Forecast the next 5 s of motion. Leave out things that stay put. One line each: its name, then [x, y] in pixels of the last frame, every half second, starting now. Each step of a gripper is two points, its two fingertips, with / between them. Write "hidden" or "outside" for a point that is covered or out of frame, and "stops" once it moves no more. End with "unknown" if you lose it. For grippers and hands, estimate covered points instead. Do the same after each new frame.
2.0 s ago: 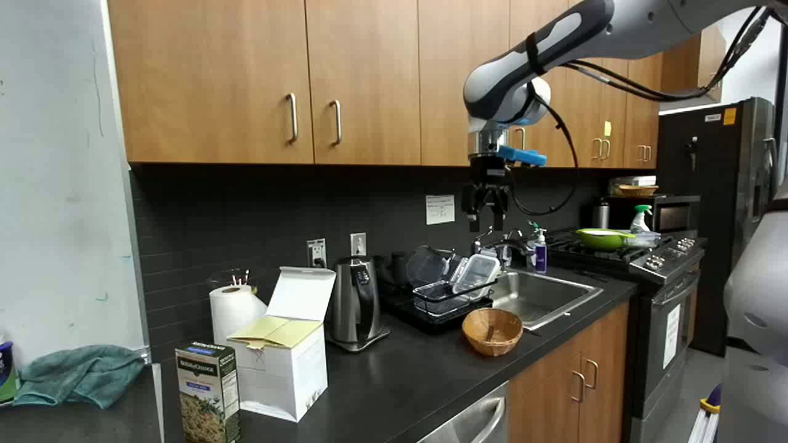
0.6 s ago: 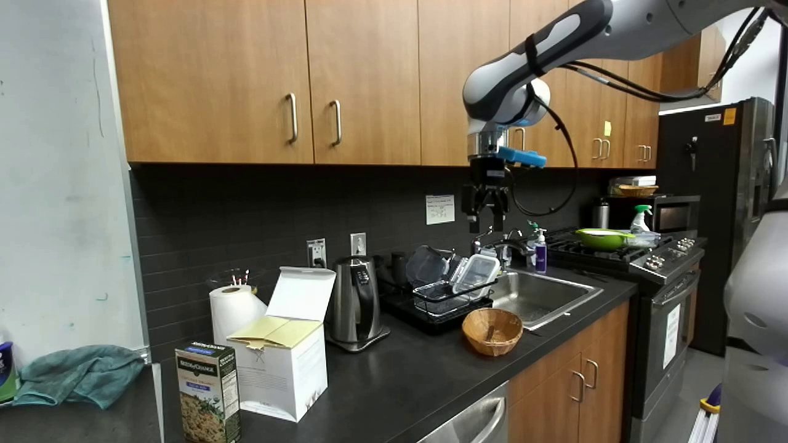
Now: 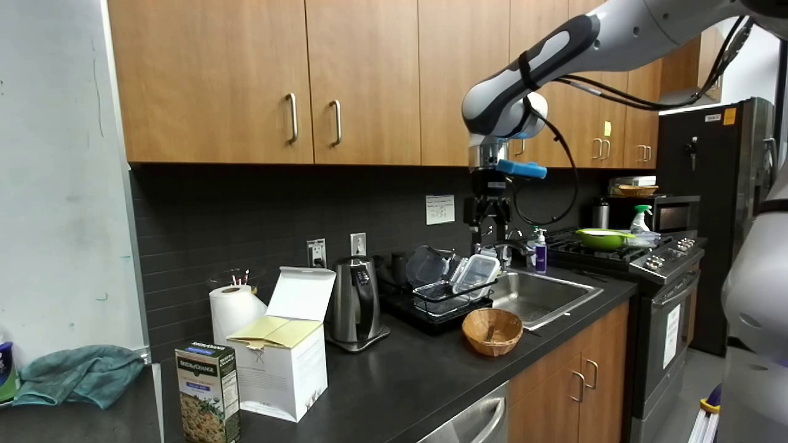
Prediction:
gripper: [499, 243]/[477, 245] [501, 252]/[479, 256] [508, 258]/[486, 262] [508, 259]/[486, 261] [511, 257]/[489, 259] [520, 252]/[498, 254] [524, 254]/[503, 256] [524, 256]/[503, 258] [511, 253]/[493, 255] [501, 251]/[484, 252] [512, 251]/[495, 252]

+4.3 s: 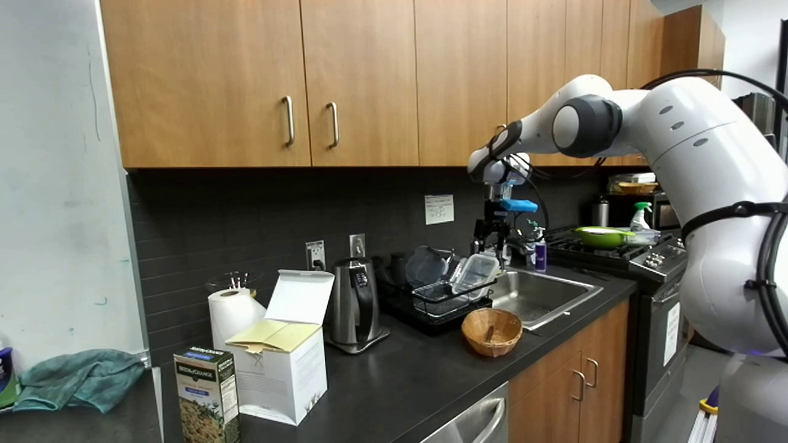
gripper: [500, 250]/[483, 252] [509, 251]/[492, 252] [512, 253]/[495, 254] [508, 259]/[491, 257] [507, 264]/[490, 261] [505, 267]/[488, 264] [503, 266]/[486, 263] [499, 268]/[488, 267] [494, 267]/[490, 266] [491, 263]/[487, 263] [488, 261]/[485, 260]

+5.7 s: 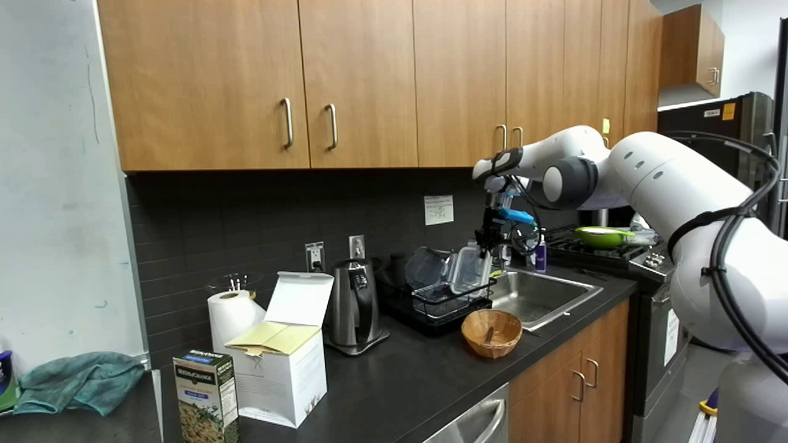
gripper: [487, 258]/[483, 257] [484, 256]/[480, 256] [478, 256]/[475, 257] [472, 252]/[470, 252] [471, 248]/[468, 248] [469, 250]/[466, 251] [465, 247]/[463, 248] stops

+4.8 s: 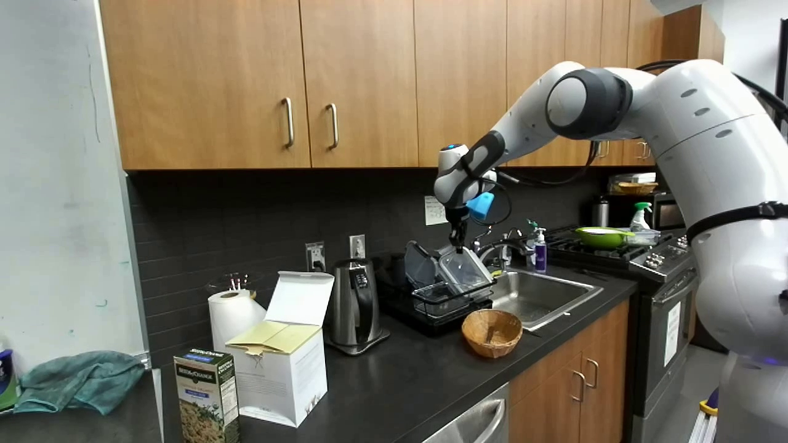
gripper: [462, 249]/[460, 251] [459, 250]/[458, 252] [458, 250]/[457, 253] [455, 251]/[455, 254] [461, 249]/[458, 262] [468, 249]/[464, 268] [468, 250]/[464, 269] [464, 252]/[459, 271] [460, 255]/[454, 273] [460, 254]/[454, 271] [460, 261]/[458, 266]

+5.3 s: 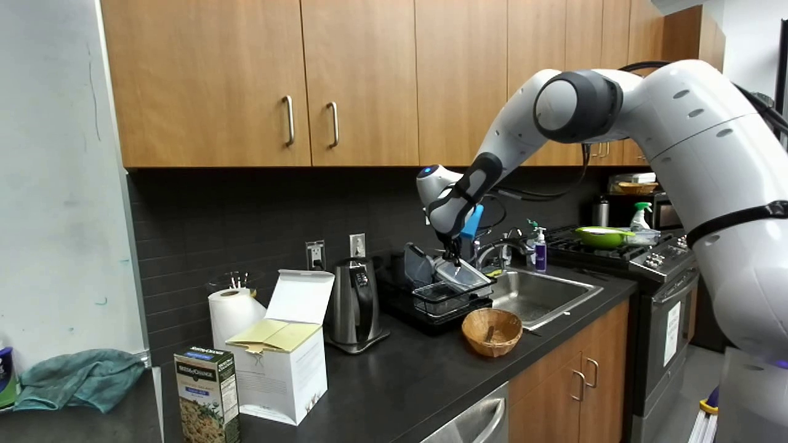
gripper: [460, 262]/[459, 265] [459, 261]/[458, 264] [457, 259]/[457, 262] [455, 257]/[455, 261] [455, 257]/[455, 260] [453, 259]/[454, 263] [449, 261]/[450, 265] [447, 262]/[448, 266] stops

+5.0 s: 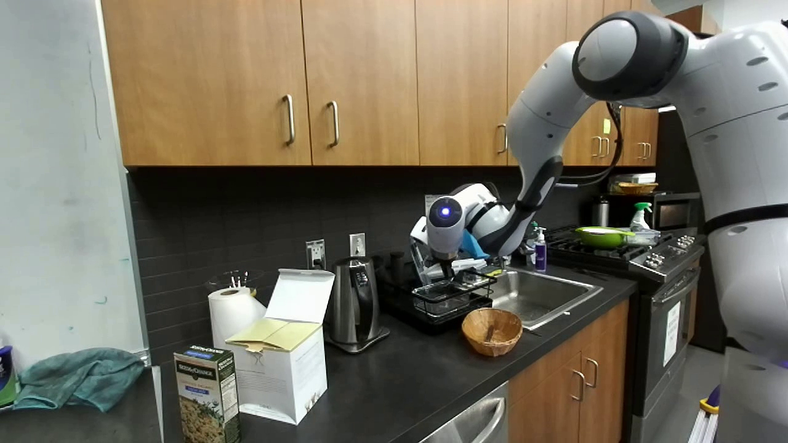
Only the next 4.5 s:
clear rectangular plastic container: [457, 269] [455, 273] [454, 284] stops
gripper: [443, 265]/[444, 268] [443, 267]/[444, 271] [437, 263]/[441, 279] [438, 256]/[443, 284] [454, 263]/[455, 290] [453, 258]/[450, 283] [449, 261]/[445, 286] [447, 268]/[444, 292] [448, 269]/[445, 291] [446, 275]/[445, 284]

